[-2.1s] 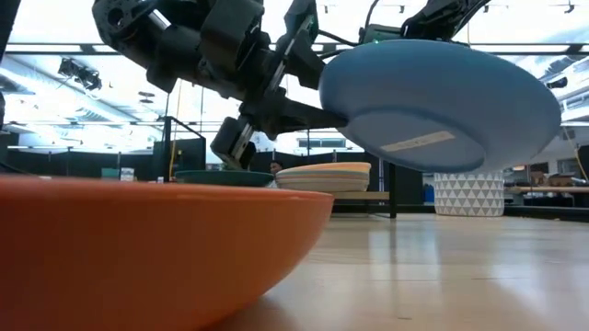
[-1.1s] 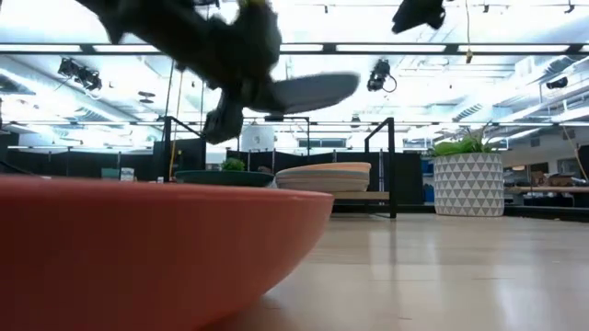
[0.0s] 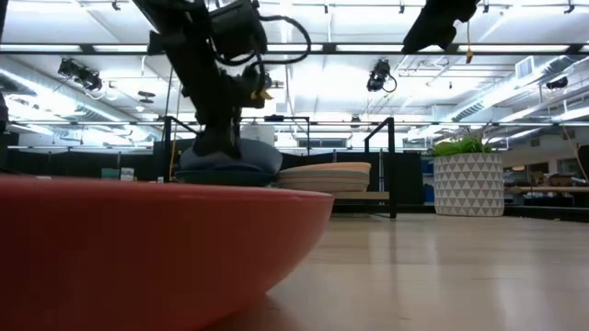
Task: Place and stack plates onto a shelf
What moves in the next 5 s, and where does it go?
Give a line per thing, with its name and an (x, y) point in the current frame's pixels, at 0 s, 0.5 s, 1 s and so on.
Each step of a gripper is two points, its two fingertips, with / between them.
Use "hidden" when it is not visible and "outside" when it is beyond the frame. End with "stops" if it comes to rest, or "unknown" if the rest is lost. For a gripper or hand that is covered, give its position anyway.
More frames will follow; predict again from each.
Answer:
blue plate: (231, 159) (228, 166) (225, 172) stops
red-orange plate: (133, 250) (133, 250) (133, 250) (133, 250) (133, 250) (133, 247) (159, 189) (214, 117) (248, 137) (239, 151) (229, 165)
robot's left gripper: (241, 150)/(240, 159) (248, 140)/(248, 147) (257, 134)/(253, 138) (163, 131)/(135, 112) (155, 182)/(143, 168) (135, 228)/(125, 225) (206, 167)/(205, 166) (249, 107)/(248, 107) (252, 126)/(252, 126) (238, 146)/(237, 145) (249, 137)/(246, 134)
robot's right gripper: (406, 45)/(404, 52) (412, 64)/(410, 71) (410, 77)/(405, 84) (403, 88)/(395, 93) (397, 84)/(390, 90) (402, 83)/(394, 89) (395, 79)/(388, 85) (386, 77)/(381, 83) (373, 79)/(370, 85) (360, 102)/(358, 106) (359, 111)/(357, 114)

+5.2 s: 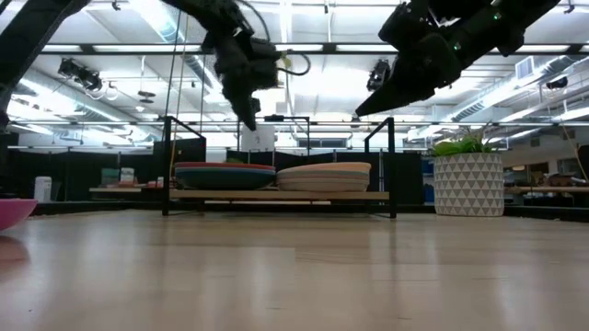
pink plate: (7, 213) (7, 213) (7, 213) (7, 213) (9, 213) (137, 110) (234, 85) (239, 132) (229, 159) (225, 163) (225, 163)
robot's left gripper: (254, 131)/(251, 125) (195, 154)/(190, 147) (89, 153)/(84, 152) outside outside (77, 97)/(75, 96) (219, 71)/(218, 72) (224, 124)/(223, 125) (218, 159)/(217, 160) (234, 124)/(232, 124) (246, 93)/(245, 93)
robot's right gripper: (360, 112)/(357, 113) (367, 119)/(364, 120) (386, 117)/(378, 119) (393, 91)/(381, 95) (408, 81)/(393, 86) (408, 80)/(393, 86) (406, 82)/(392, 87) (392, 93)/(382, 97) (387, 93)/(379, 97) (385, 83)/(379, 87) (409, 75)/(407, 78)

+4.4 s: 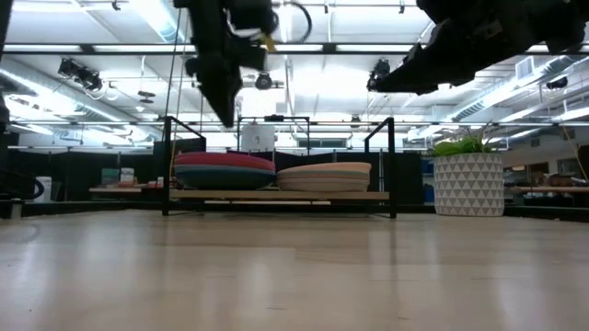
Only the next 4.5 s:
robot's left gripper: (229, 131)/(227, 131) (248, 100)/(246, 100) (229, 67)/(228, 67) (195, 73)/(194, 72) (163, 58)/(163, 58) (144, 60)/(144, 60) stops
robot's right gripper: (383, 87)/(377, 91) (404, 80)/(401, 83) (427, 80)/(426, 81) (438, 66)/(437, 68) stops

